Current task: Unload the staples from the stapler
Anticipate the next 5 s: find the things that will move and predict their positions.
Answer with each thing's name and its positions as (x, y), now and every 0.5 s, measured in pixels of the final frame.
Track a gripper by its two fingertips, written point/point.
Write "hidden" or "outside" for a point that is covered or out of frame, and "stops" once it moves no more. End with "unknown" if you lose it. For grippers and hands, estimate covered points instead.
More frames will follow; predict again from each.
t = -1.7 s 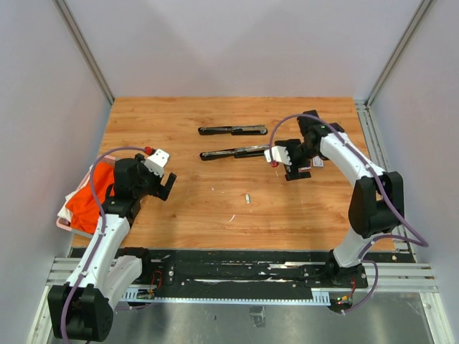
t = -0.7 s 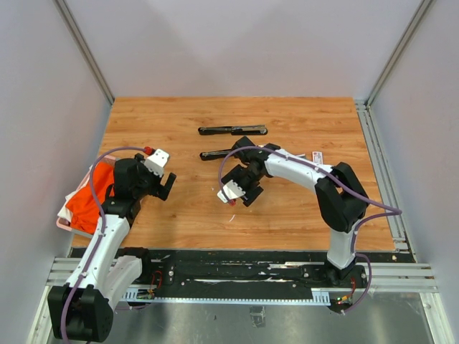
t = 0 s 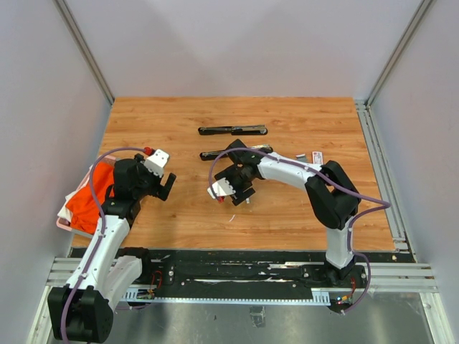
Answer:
small silver staple strip: (247, 199) hidden (253, 201) (253, 201) (253, 201) (253, 201) (254, 199) (257, 193) (277, 172) (293, 162) (301, 159)
robot's right gripper: (239, 196)/(227, 181) (246, 196)/(234, 181) (256, 196)/(247, 181) (252, 194)/(247, 182) (251, 197)/(248, 188) (252, 200)/(250, 192) (252, 197)/(251, 196) (256, 194)/(255, 193) (278, 168)/(278, 167) (292, 160)/(292, 159) (302, 158)/(302, 157)

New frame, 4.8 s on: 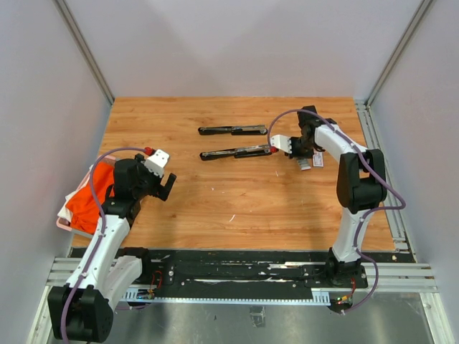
robot's right gripper: (300, 158)/(300, 157) (302, 163)/(302, 163) (303, 164)/(303, 164) (307, 164)/(307, 163) (307, 164)/(307, 163) (307, 163)/(307, 162) (306, 162)/(305, 161) (306, 163)/(305, 162) (305, 164)/(305, 163) stops

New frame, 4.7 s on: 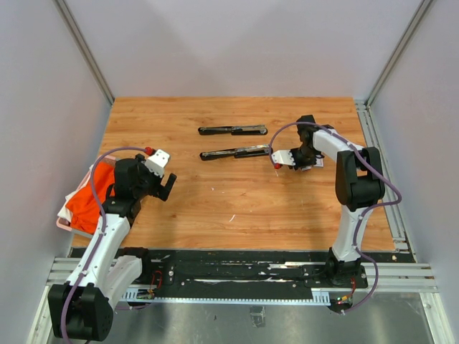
small silver staple strip: hidden hidden (303, 164) (303, 164) (303, 164) (303, 164) (304, 165) (303, 168) (289, 177) (266, 184) (256, 185)
small open tray of staples: (303, 163) (303, 162) (303, 162) (303, 162) (303, 162) (303, 162) (303, 162) (302, 166) (287, 176) (264, 183) (253, 185)
robot's right gripper: (303, 167)/(303, 165) (304, 167)/(303, 164) (301, 153)/(300, 140) (291, 153)/(302, 141) (287, 156)/(301, 147) (291, 156)/(304, 148) (293, 160)/(304, 155) (295, 162)/(303, 158) (279, 176)/(284, 169) (250, 188)/(251, 179) (244, 192)/(243, 177)

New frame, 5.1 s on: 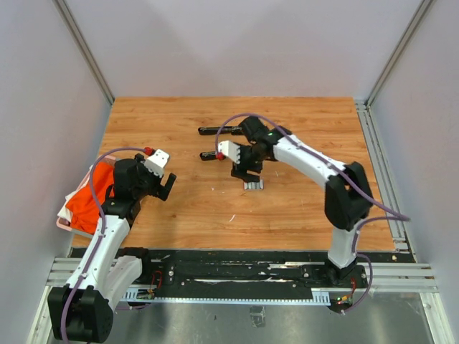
white and red staple box sleeve: hidden (318, 159) (318, 159) (318, 159) (316, 161) (313, 164) stops
robot's left gripper: (150, 170)/(172, 182) (150, 170)/(172, 183) (150, 170)/(172, 183) (150, 170)/(172, 183) (150, 170)/(172, 183) (153, 170)/(174, 184) (170, 169)/(187, 184) (204, 162)/(219, 180) (217, 167)/(234, 180) (222, 175)/(239, 184) (227, 178)/(243, 186)
robot's right gripper: (246, 181)/(247, 164) (293, 150)/(303, 138) (316, 147)/(328, 144) (312, 148)/(322, 145) (311, 156)/(323, 152) (296, 164)/(307, 159) (286, 175)/(295, 166) (310, 159)/(324, 154) (308, 162)/(323, 160) stops

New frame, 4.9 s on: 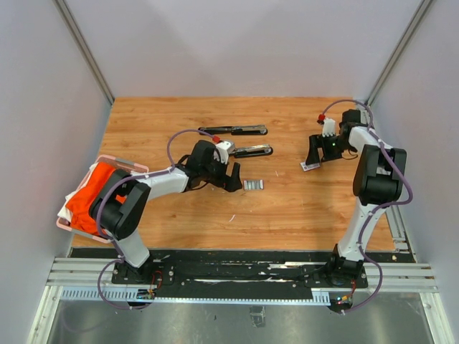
white and red staple box sleeve: (310, 165) (306, 167) (299, 172) (292, 180) (286, 185) (282, 188) stops
robot's left gripper: (226, 178)/(242, 186) (228, 177)/(245, 186) (229, 178)/(245, 187) (230, 182)/(246, 190) (234, 182)/(249, 190) (238, 183)/(253, 191) (243, 172)/(259, 180) (251, 177)/(263, 187) (257, 183)/(267, 194) (254, 183)/(265, 194) (236, 172)/(249, 183)
robot's right gripper: (306, 164)/(320, 161) (297, 166)/(310, 161) (291, 171)/(303, 166) (283, 178)/(295, 173) (282, 185)/(293, 181) (278, 187)/(288, 185) (280, 190)/(289, 188) (285, 189)/(295, 187) (290, 187)/(301, 185) (288, 187)/(298, 186) (282, 188)/(292, 186)

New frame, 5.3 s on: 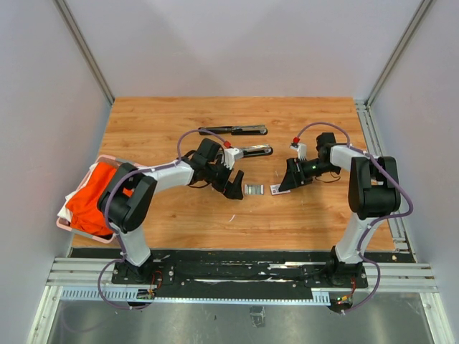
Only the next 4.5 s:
white and red staple box sleeve: (280, 188) (278, 190) (274, 191) (273, 191) stops
robot's left gripper: (230, 187)/(243, 197) (234, 188)/(246, 198) (238, 190)/(249, 200) (240, 191)/(251, 201) (241, 192)/(251, 201) (241, 192)/(252, 201) (242, 169)/(254, 180) (254, 178)/(264, 188) (259, 182)/(268, 192) (261, 186)/(268, 195)
robot's right gripper: (279, 190)/(288, 188) (277, 191)/(286, 190) (275, 192)/(283, 191) stops

